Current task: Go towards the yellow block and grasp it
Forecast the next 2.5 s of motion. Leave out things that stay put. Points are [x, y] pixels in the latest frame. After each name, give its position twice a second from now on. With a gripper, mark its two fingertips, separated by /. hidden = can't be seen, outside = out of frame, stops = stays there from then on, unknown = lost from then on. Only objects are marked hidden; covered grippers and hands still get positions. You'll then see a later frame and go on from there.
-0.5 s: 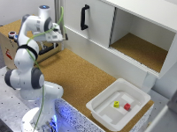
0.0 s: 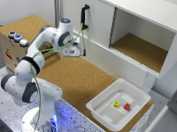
gripper: [75, 56]/[64, 56] [90, 67]/[79, 65] [101, 81]/[89, 80] [110, 92]/[99, 90] [117, 97]/[106, 96] [121, 98]/[110, 97]

